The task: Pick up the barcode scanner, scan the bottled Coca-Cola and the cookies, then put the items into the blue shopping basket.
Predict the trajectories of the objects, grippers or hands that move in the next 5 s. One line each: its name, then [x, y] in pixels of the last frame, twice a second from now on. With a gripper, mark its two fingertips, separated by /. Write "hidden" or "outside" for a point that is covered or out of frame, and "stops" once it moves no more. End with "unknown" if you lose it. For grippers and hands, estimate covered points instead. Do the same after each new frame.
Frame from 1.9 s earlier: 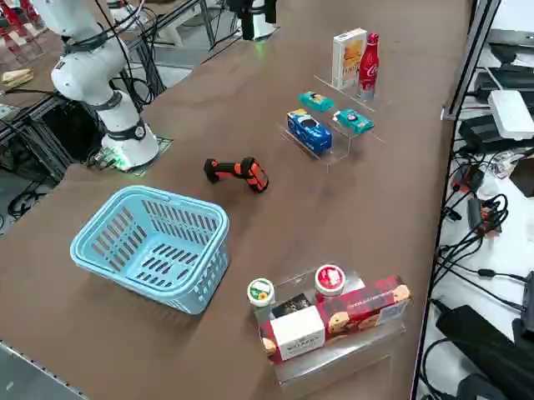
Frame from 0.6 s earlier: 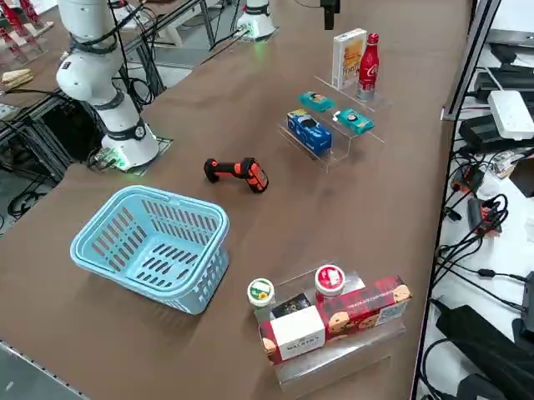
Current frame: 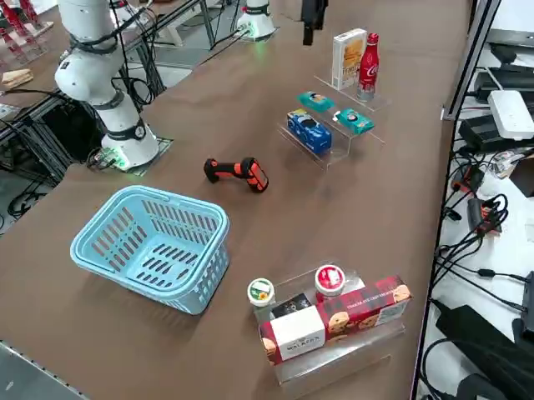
orange and black barcode scanner: [239, 173] [239, 173] [239, 173] [239, 173] [239, 173] [239, 173] [240, 168] [242, 163] [261, 116] [284, 73] [303, 79]
gripper: [307, 44]/[318, 29] [267, 82]/[284, 66] [228, 135]/[248, 118] [215, 162]/[233, 145] [219, 172]/[235, 155] [221, 183]/[235, 167] [228, 182]/[235, 173] [231, 177]/[239, 168] [250, 103]/[257, 92] [277, 83]/[280, 69] [296, 84]/[298, 69]

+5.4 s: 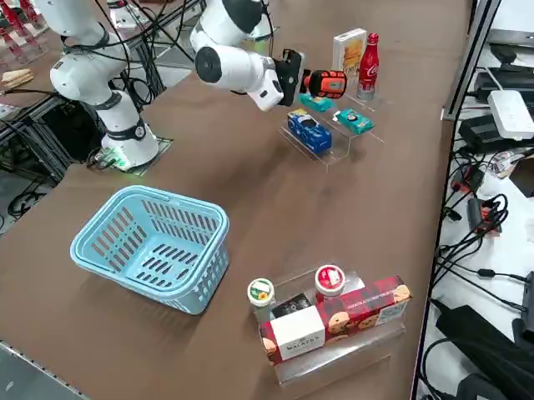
orange and black barcode scanner: [317, 84] [320, 85] [323, 86] [326, 87] [326, 89] [324, 89] [317, 87] [307, 86] [302, 85] [299, 84] [295, 90]
gripper: [305, 89]/[308, 74] [312, 91]/[315, 77] [315, 92]/[317, 78] [317, 92]/[319, 78] [318, 94]/[319, 81] [318, 93]/[319, 80] [309, 91]/[309, 78] [299, 90]/[300, 77] [294, 89]/[294, 77] [293, 87]/[294, 75] [287, 89]/[288, 75]

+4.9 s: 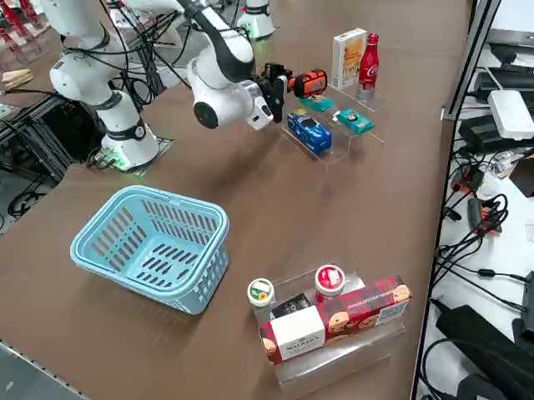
orange and black barcode scanner: [299, 82] [282, 111] [267, 134] [254, 151] [241, 168] [238, 169] stops
gripper: [290, 87]/[291, 74] [270, 110]/[273, 96] [248, 149]/[254, 138] [239, 167]/[245, 158] [231, 172]/[237, 164] [227, 175]/[234, 168] [225, 178]/[238, 163] [237, 135]/[254, 120] [280, 47]/[294, 31] [335, 23]/[340, 7] [366, 32]/[367, 15]

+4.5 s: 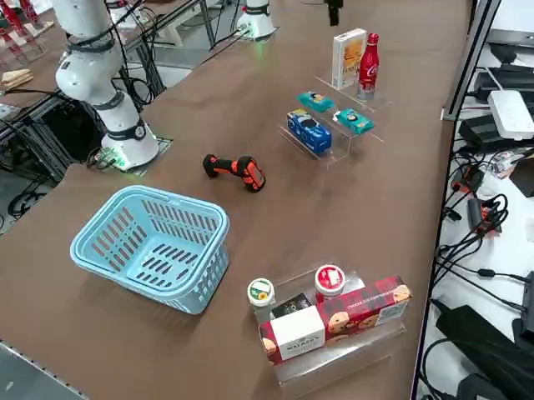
red Coca-Cola bottle: [368, 69] [368, 69] [368, 69] [368, 69] [368, 69] [364, 70] [355, 72] [346, 73] [287, 119] [228, 164] [169, 209]
gripper: [335, 23]/[340, 7] [366, 32]/[367, 15] [372, 39]/[372, 22] [375, 46]/[375, 29] [377, 50]/[376, 36] [377, 49]/[377, 41] [376, 48]/[376, 41] [356, 53]/[356, 46] [301, 69]/[302, 60] [225, 126]/[229, 113] [166, 193]/[171, 179]

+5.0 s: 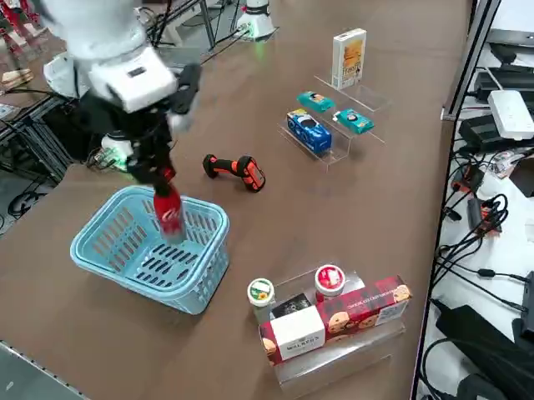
red Coca-Cola bottle: [169, 209] [166, 229] [162, 248] [160, 262] stops
gripper: [166, 193]/[171, 179] [150, 238]/[154, 224] [152, 254]/[155, 240] [153, 259]/[158, 238] [163, 228]/[169, 194] [250, 115]/[248, 90] [322, 41]/[316, 24] [352, 25]/[346, 9] [356, 28]/[348, 15] [359, 37]/[349, 24] [358, 42]/[349, 30]

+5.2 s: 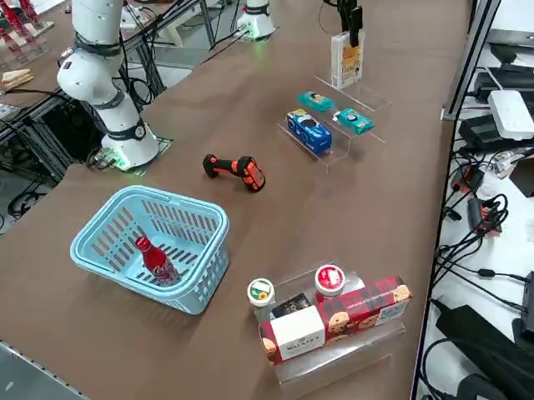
white and orange cookie box: [347, 59] [344, 50] [341, 41] [307, 52] [241, 94] [173, 167] [157, 207] [160, 228] [166, 242] stops
gripper: [356, 44]/[349, 33] [356, 45]/[352, 40] [355, 35]/[352, 31] [322, 16]/[320, 12] [241, 82]/[244, 74] [163, 165]/[169, 155] [155, 201]/[160, 190] [155, 225]/[161, 215] [157, 238]/[168, 216] [157, 225]/[172, 193] [192, 144]/[202, 114]

